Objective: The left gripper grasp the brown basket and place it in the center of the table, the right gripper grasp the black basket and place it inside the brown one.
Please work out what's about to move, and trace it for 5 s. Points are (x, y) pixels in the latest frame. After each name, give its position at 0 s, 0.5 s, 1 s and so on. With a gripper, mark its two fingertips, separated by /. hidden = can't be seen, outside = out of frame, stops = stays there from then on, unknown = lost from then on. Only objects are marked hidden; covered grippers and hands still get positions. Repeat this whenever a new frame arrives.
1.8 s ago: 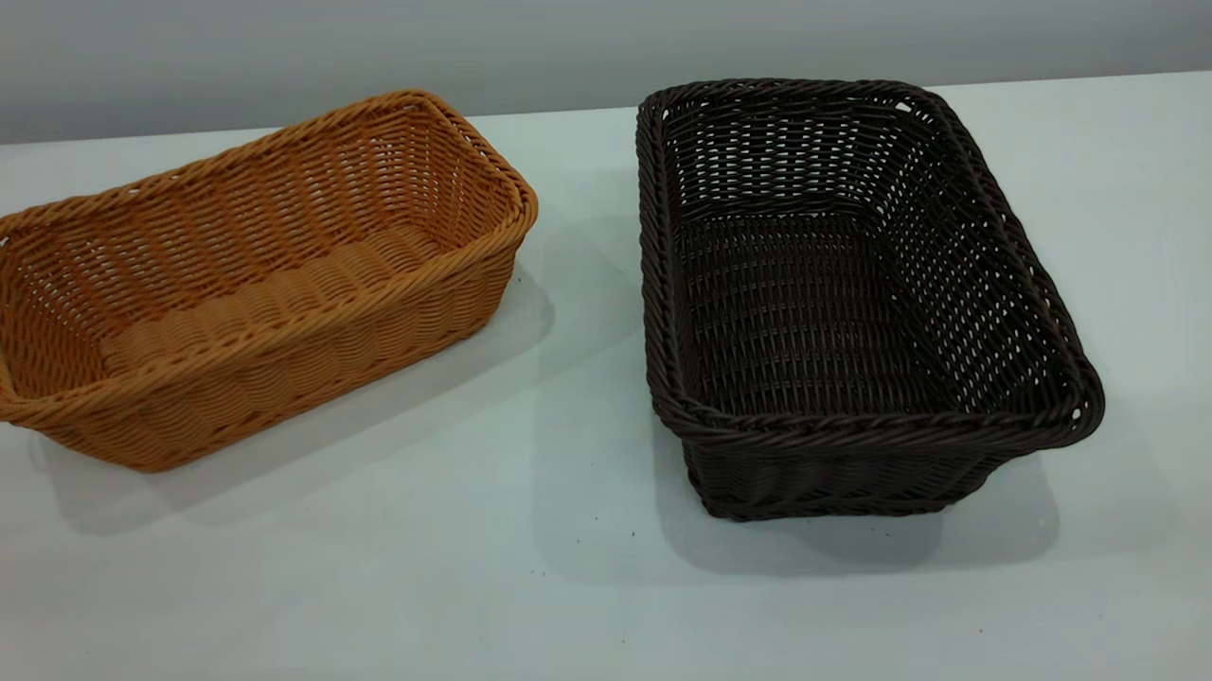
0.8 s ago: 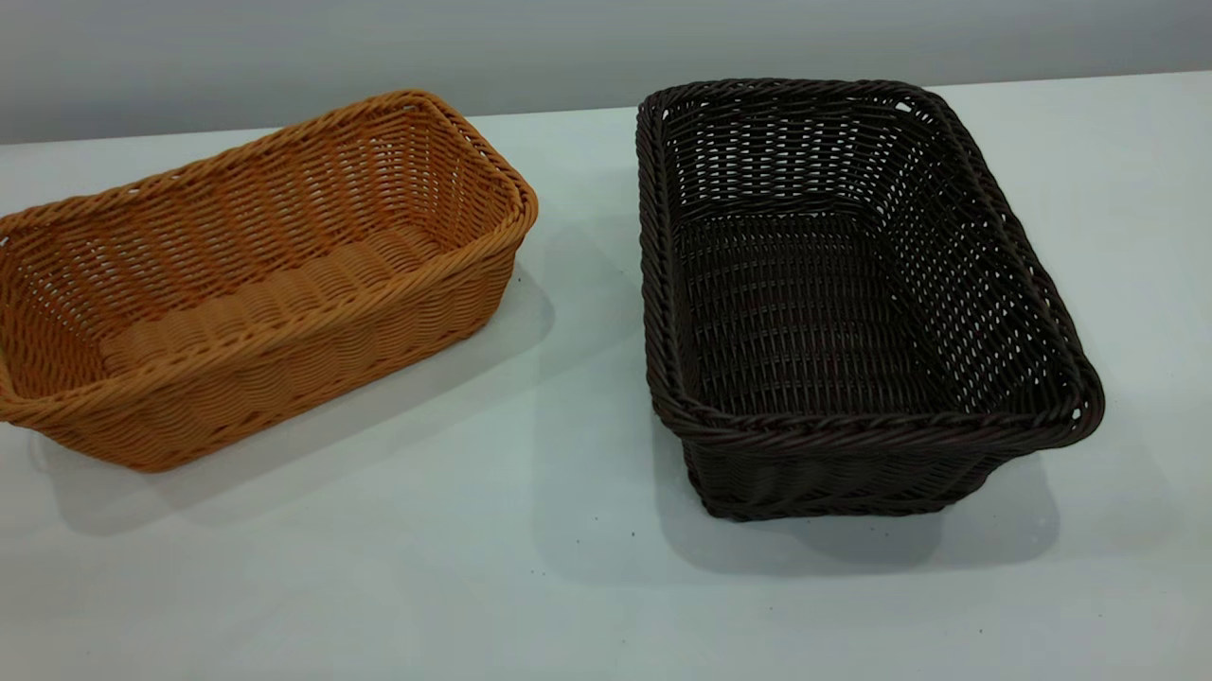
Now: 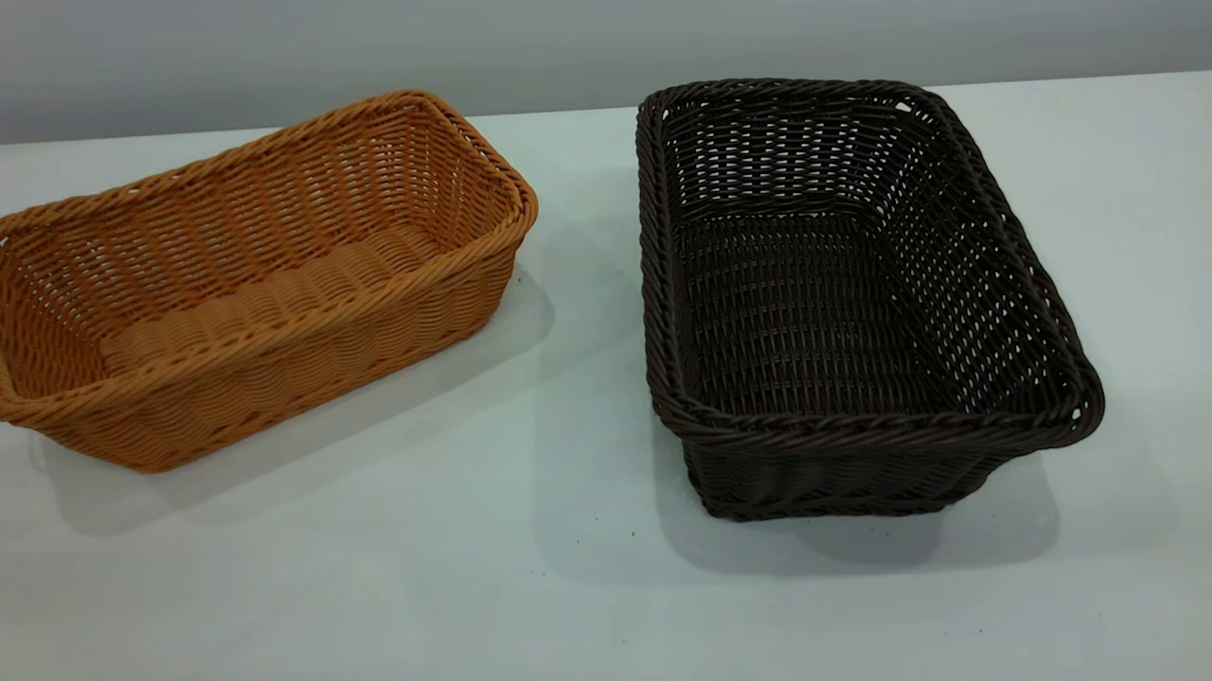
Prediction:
robot's right gripper: outside outside outside outside (1008, 89)/(1063, 202) (844, 214)/(895, 318) (859, 329)/(903, 438) (875, 409)/(913, 510) (855, 390)/(894, 486) (808, 406)/(848, 498) (829, 438)/(865, 526)

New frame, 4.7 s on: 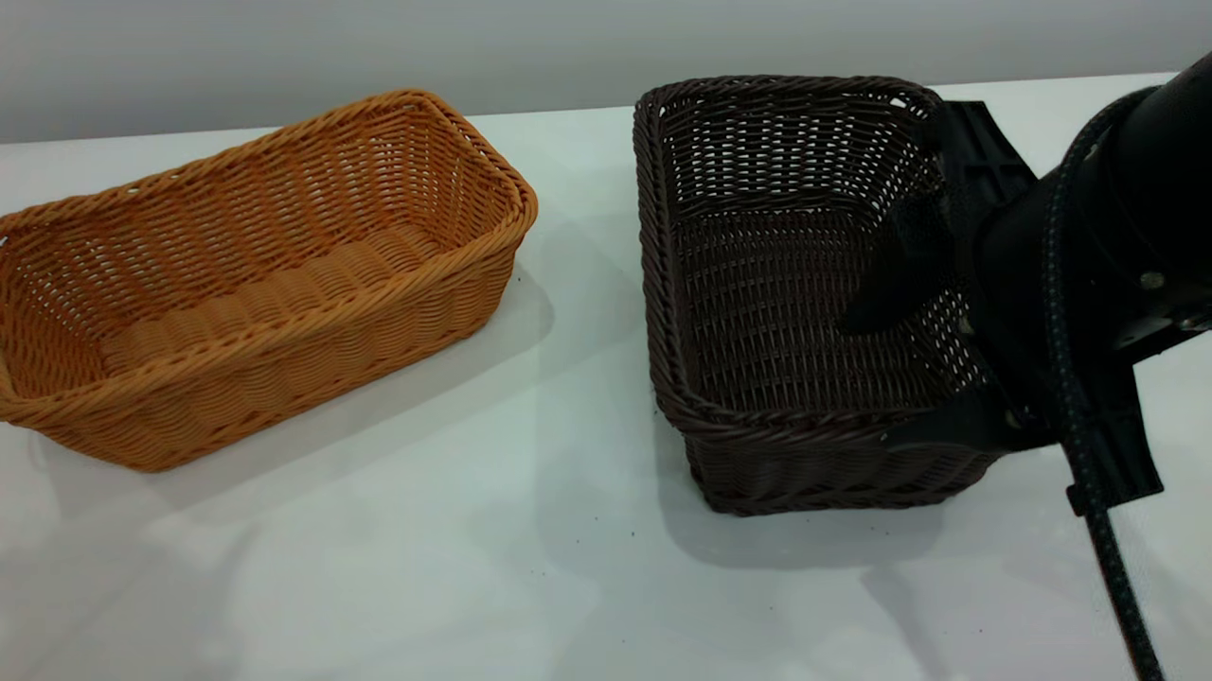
black wicker basket: (846, 295) (842, 291) (831, 281) (821, 274) (812, 266) (827, 211) (877, 120) (841, 68) (826, 35) (816, 4) (807, 3)
robot's left gripper: outside outside outside outside outside outside outside/(36, 187) (53, 256)/(109, 287) (159, 281)/(206, 320) (231, 297)/(268, 335) (297, 331)/(324, 365)
robot's right gripper: (818, 391)/(855, 482) (838, 430)/(874, 516) (784, 422)/(816, 501) (800, 455)/(830, 532) (822, 462)/(829, 483) (838, 402)/(847, 423) (947, 248)/(958, 268) (940, 175)/(956, 192) (912, 48)/(929, 64) outside outside

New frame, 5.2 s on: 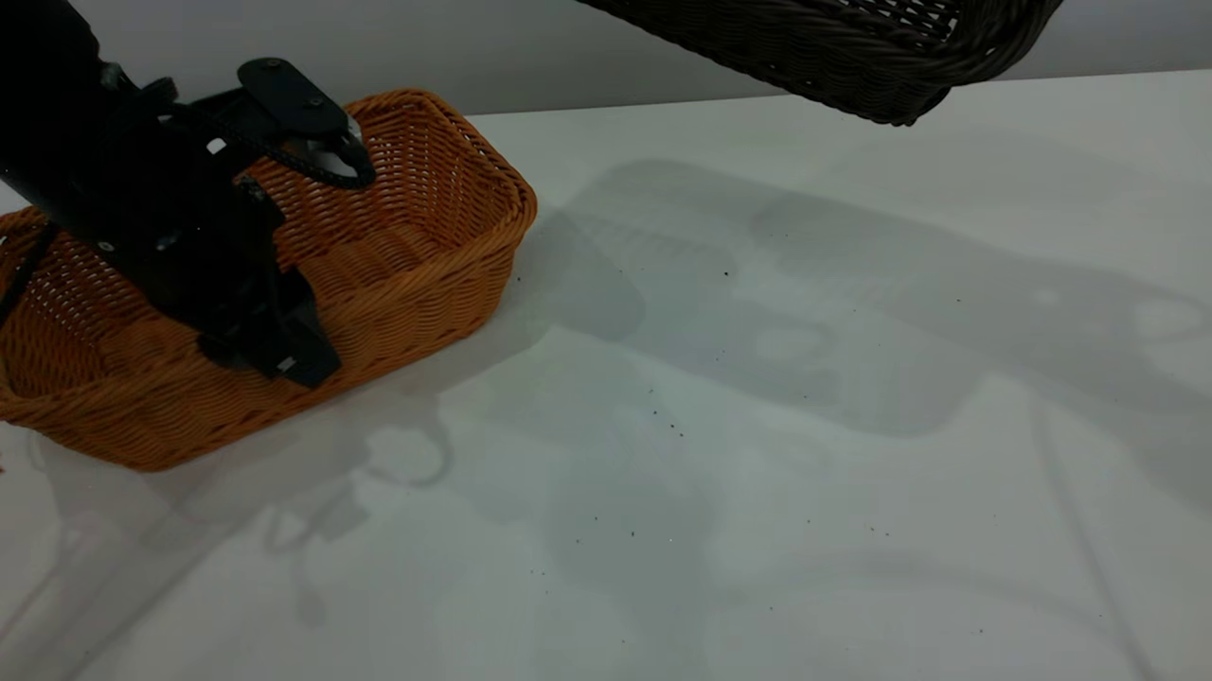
brown wicker basket: (261, 282) (347, 312) (461, 354) (558, 391) (553, 395) (549, 399) (549, 399) (549, 399) (549, 399) (550, 400) (557, 407)
black wicker basket: (805, 4) (802, 1) (796, 0) (791, 0) (787, 0) (775, 4) (709, 35) (543, 118) (525, 206) (554, 282) (549, 318)
robot's left gripper: (305, 346)/(325, 372) (378, 415)/(382, 428) (556, 541)/(556, 559) (571, 555)/(573, 574) (557, 520)/(571, 620) (557, 378)/(573, 497) outside/(700, 54) outside outside outside outside
robot's right gripper: outside outside outside outside outside outside outside (748, 135)/(768, 144) (722, 258)/(742, 266) (751, 304)/(771, 309) (746, 342)/(766, 347)

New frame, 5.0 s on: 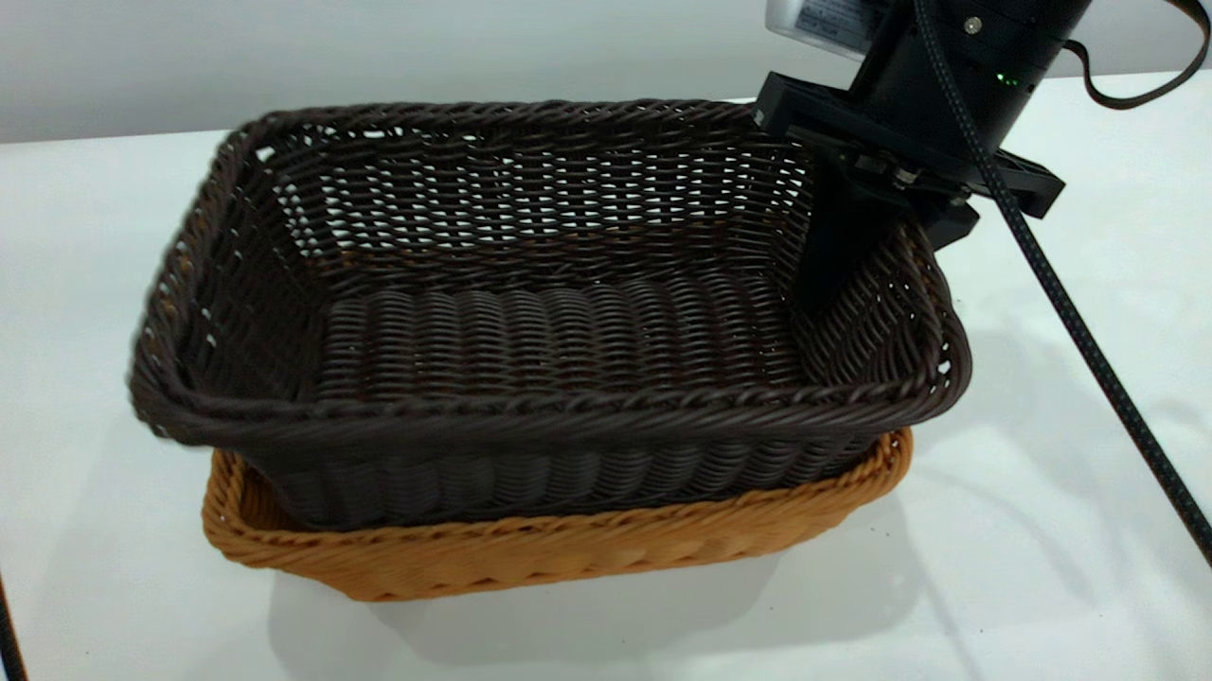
brown wicker basket: (557, 407) (566, 422) (571, 424) (579, 424) (590, 421) (602, 417) stops
black wicker basket: (549, 318) (555, 341) (560, 360) (568, 368) (581, 363) (594, 358) stops
robot's right gripper: (746, 342)/(766, 347) (748, 347)/(768, 351) (704, 328)/(777, 345) (719, 344)/(799, 359) (735, 317)/(815, 327) (794, 248)/(875, 246) (756, 114)/(823, 120) outside outside outside outside

